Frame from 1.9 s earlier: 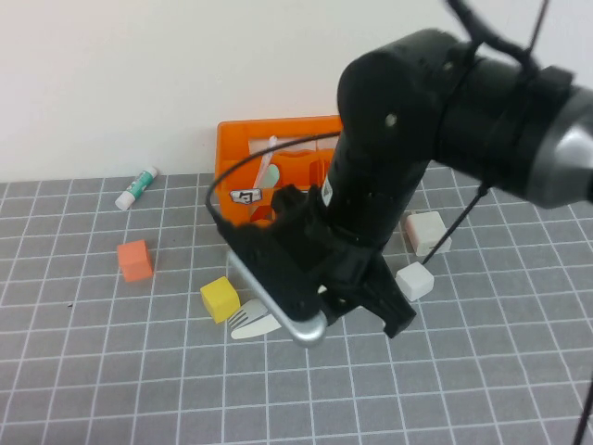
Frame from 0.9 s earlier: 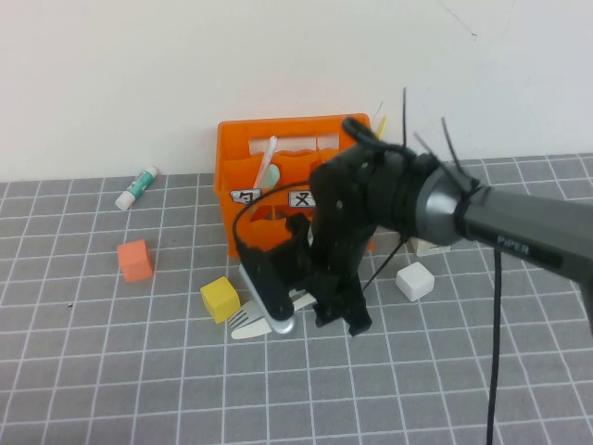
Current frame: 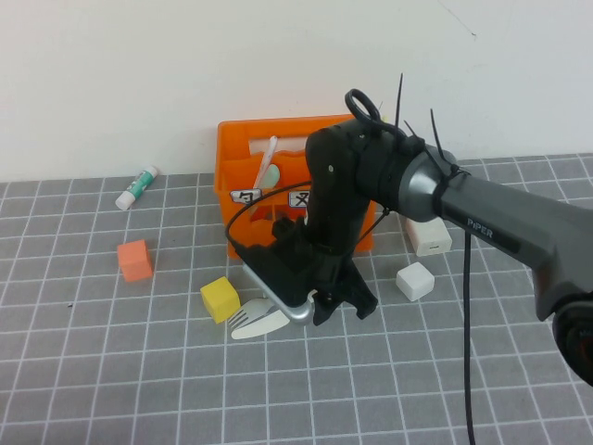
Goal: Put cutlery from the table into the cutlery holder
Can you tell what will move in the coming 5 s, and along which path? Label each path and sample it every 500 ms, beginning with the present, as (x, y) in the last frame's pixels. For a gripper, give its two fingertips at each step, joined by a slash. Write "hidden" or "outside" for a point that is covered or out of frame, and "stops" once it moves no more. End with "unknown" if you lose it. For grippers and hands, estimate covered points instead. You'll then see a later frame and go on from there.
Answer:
white plastic knife: (292, 309) (292, 309) (294, 310) (298, 320) (304, 333) (307, 335) (312, 337) stops
robot's right gripper: (319, 318)/(300, 299) (308, 318)/(292, 298) (299, 315)/(285, 296) (298, 317)/(295, 310) (310, 348)/(298, 331) (309, 346)/(302, 334) (305, 318)/(303, 314) (341, 332)/(337, 324) (346, 343)/(334, 321) (334, 336)/(324, 318) (328, 345)/(319, 328)

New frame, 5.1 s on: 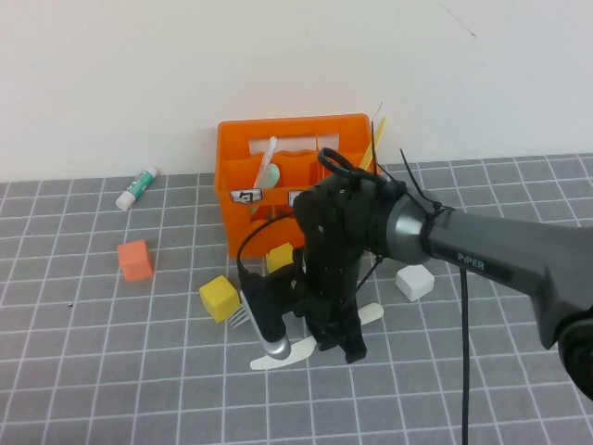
white plastic knife: (315, 340) (302, 329) (313, 156) (372, 82) (345, 98) (332, 140) hidden (331, 164) (331, 164) hidden (331, 164)
robot's right gripper: (325, 346)/(316, 329) (311, 330)/(308, 321) (304, 138)/(311, 130) (376, 84)/(387, 81) (343, 106)/(353, 102) (331, 124)/(353, 116) (312, 130)/(334, 104) (311, 312)/(299, 283) (342, 345)/(332, 331) (323, 312)/(313, 302) (300, 332)/(288, 315)

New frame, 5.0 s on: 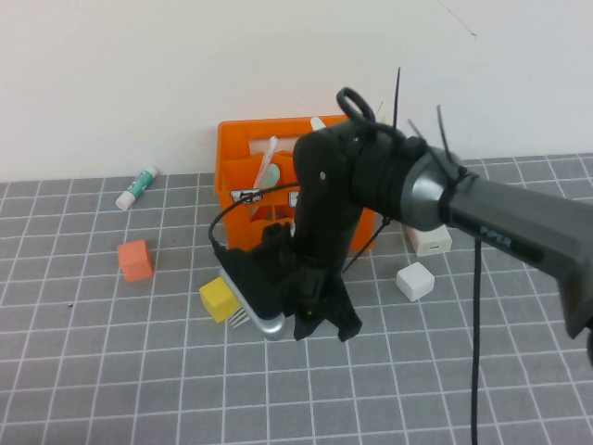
grey plastic fork: (282, 293) (282, 293) (287, 310) (293, 327) (296, 337) (296, 337) (291, 328) (261, 279) (274, 159) (297, 100) (304, 125)
robot's right gripper: (300, 332)/(288, 315) (263, 303)/(253, 273) (265, 324)/(257, 295) (280, 341)/(279, 328) (277, 357)/(275, 336) (287, 368)/(283, 331) (276, 356)/(275, 338) (262, 321)/(263, 302) (224, 127)/(239, 110) (285, 87)/(305, 79) (283, 86)/(303, 81)

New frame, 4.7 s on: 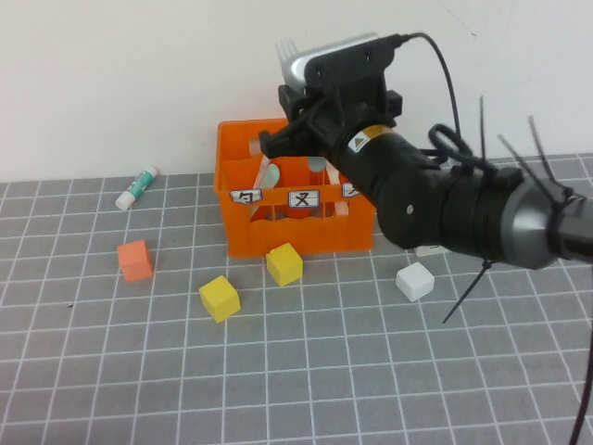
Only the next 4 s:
grey plastic fork: (302, 106) (306, 137) (310, 168) (312, 187) stops
robot's right gripper: (286, 93)/(306, 87) (274, 106)/(293, 100) (270, 101)/(303, 94) outside (536, 151)/(536, 151) outside outside outside outside

